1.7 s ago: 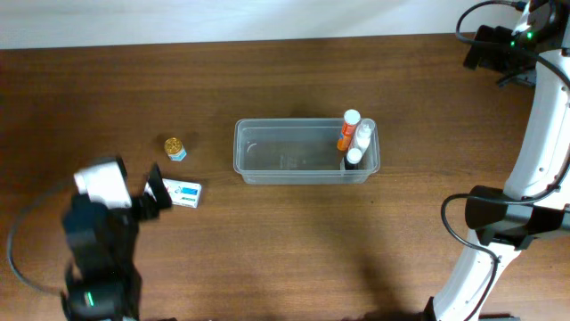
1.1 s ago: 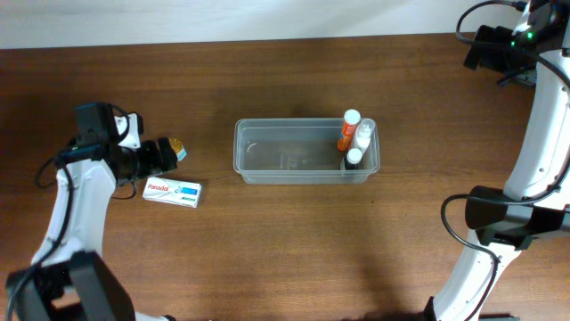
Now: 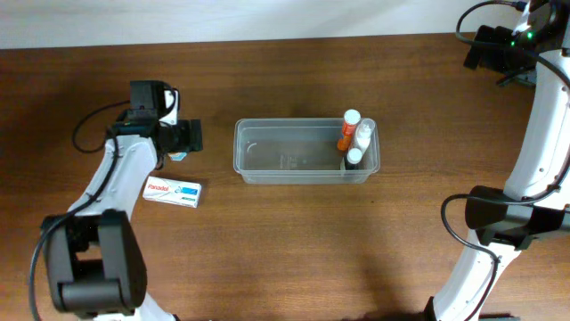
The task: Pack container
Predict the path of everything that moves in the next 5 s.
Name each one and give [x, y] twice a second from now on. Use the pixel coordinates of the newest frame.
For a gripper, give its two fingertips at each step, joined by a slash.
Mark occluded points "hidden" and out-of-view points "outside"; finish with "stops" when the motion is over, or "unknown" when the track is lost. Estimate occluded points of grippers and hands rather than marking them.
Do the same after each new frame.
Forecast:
robot's left gripper: [154, 136]/[195, 135] [154, 144]/[193, 143] [167, 150]/[185, 150] [164, 141]/[181, 142] [211, 98]/[229, 103] [290, 119]/[302, 132] [311, 138]/[320, 151] [318, 130]/[329, 142] [329, 139]/[342, 150] [320, 139]/[335, 146] [315, 138]/[330, 143]

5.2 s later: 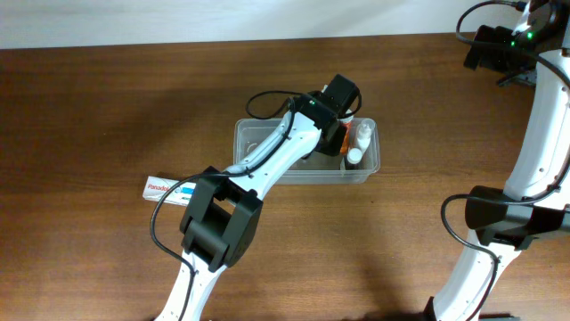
small gold-lidded jar: hidden hidden hidden [324, 149] [320, 148] [314, 146] stops
robot's left gripper: [315, 137]/[331, 142] [315, 137]/[331, 141] [314, 140]/[331, 142] [315, 142]/[332, 143] [314, 141]/[334, 143] [304, 136]/[323, 137] [304, 134]/[318, 135] [303, 134]/[304, 134] [300, 133]/[300, 133] [299, 137]/[299, 137] [309, 138]/[309, 138]

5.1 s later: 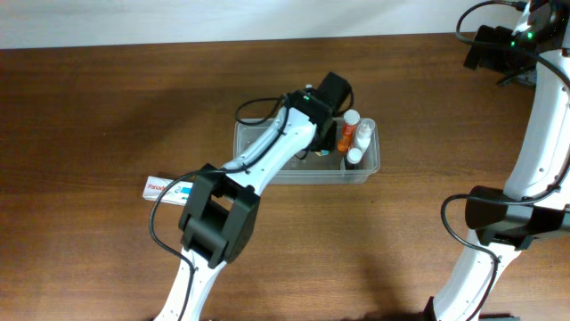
small gold-lidded jar: [322, 145] hidden hidden hidden [334, 143] stops
white Panadol box: [172, 192] [172, 192] [172, 192] [172, 192] [172, 192] [172, 192] [172, 192] [172, 192] [172, 192] [172, 185] [173, 178]
robot's left gripper: [314, 141]/[314, 141] [321, 144]/[321, 144] [324, 144]/[325, 144] [310, 143]/[322, 145] [257, 115]/[286, 115] [180, 134]/[225, 123] [166, 169]/[198, 140] [163, 199]/[189, 168] [163, 207]/[188, 175] [163, 204]/[185, 179] [164, 181]/[179, 169]

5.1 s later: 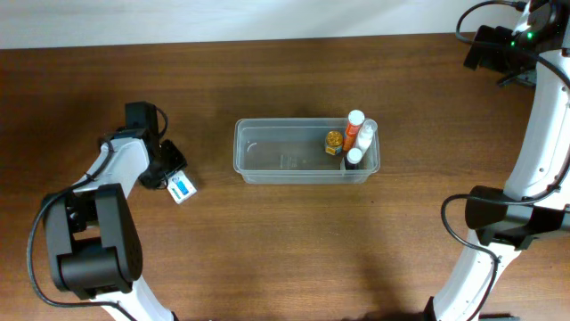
white Panadol box: [173, 177] [187, 143] [214, 118] [286, 130] [316, 170] stops
robot's left gripper: [164, 177]/[179, 165] [169, 156]/[184, 150] [211, 95]/[227, 99] [299, 110]/[308, 133] [303, 127]/[306, 150] [300, 123]/[303, 146] [298, 109]/[307, 136] [220, 68]/[262, 97] [183, 76]/[233, 103] [183, 120]/[229, 149] [183, 134]/[229, 155]

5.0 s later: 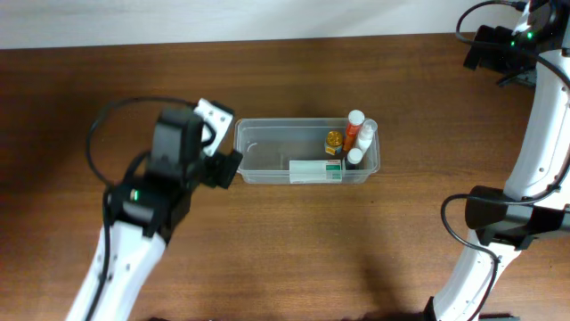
robot's left gripper: [183, 134]/[229, 155] [177, 170]/[224, 184] [159, 190]/[209, 200] [164, 204]/[210, 214] [159, 201]/[207, 211] stops
robot's right gripper: [471, 62]/[522, 79] [471, 62]/[522, 79] [471, 62]/[522, 79] [471, 62]/[522, 79] [471, 62]/[522, 79] [471, 62]/[522, 79] [471, 62]/[522, 79] [453, 58]/[505, 72] outside/[501, 8] outside [456, 68]/[521, 75]

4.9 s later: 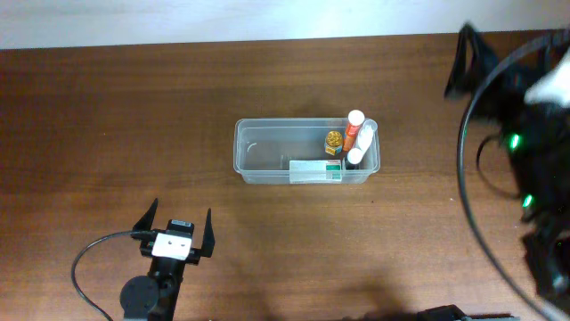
robot's right gripper: [461, 41]/[530, 49] [420, 152]/[470, 152] [398, 185]/[442, 182] [390, 197]/[432, 194] [391, 197]/[434, 193] [391, 196]/[435, 193] [393, 196]/[436, 193] [397, 195]/[441, 193] stops

